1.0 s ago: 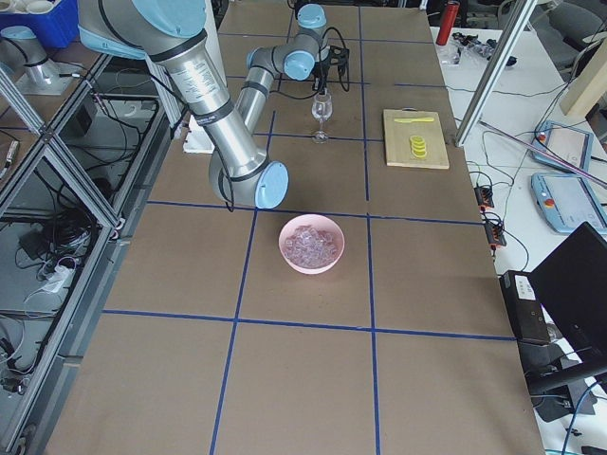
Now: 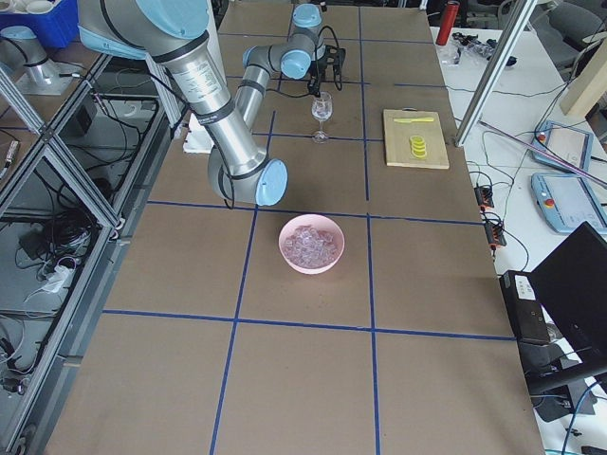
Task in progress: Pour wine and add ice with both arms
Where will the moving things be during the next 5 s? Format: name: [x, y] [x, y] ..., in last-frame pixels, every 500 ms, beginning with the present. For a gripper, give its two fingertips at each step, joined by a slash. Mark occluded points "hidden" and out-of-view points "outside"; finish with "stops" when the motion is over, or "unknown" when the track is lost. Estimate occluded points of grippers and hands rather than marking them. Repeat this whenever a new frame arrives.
robot's left gripper: [330, 2]/[326, 9] outside outside outside outside outside outside outside stops
robot's right gripper: [322, 81]/[317, 96] [333, 77]/[326, 97] [358, 100]/[354, 120] [378, 144]/[381, 164] [382, 191]/[390, 213] [372, 237]/[381, 265] [369, 252]/[380, 281] [359, 264]/[369, 293] [353, 268]/[359, 298] [346, 274]/[349, 306] [344, 286]/[343, 320]

